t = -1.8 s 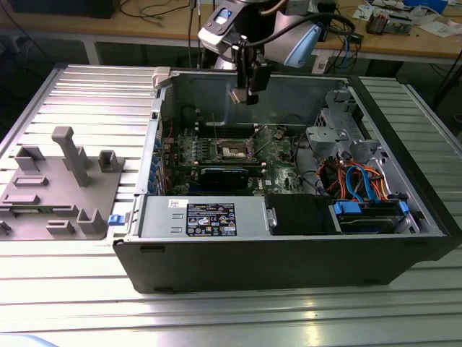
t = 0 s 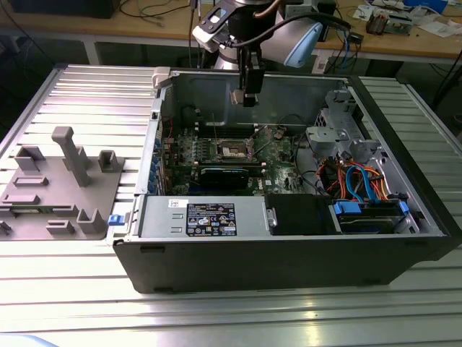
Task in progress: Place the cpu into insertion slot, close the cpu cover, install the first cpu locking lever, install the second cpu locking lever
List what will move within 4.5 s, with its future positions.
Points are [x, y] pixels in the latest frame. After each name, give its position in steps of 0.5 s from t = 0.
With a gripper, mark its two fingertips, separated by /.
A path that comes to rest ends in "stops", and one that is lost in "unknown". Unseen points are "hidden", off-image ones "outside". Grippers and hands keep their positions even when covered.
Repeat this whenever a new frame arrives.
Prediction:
square silver CPU: [244, 97] [244, 97] [243, 98] [243, 107] [243, 113] stops
gripper: [248, 105]/[245, 91] [248, 105]/[245, 92] [247, 106]/[245, 92] [245, 114]/[244, 100] [246, 120]/[244, 107] [246, 120]/[244, 107] [246, 121]/[244, 108] stops

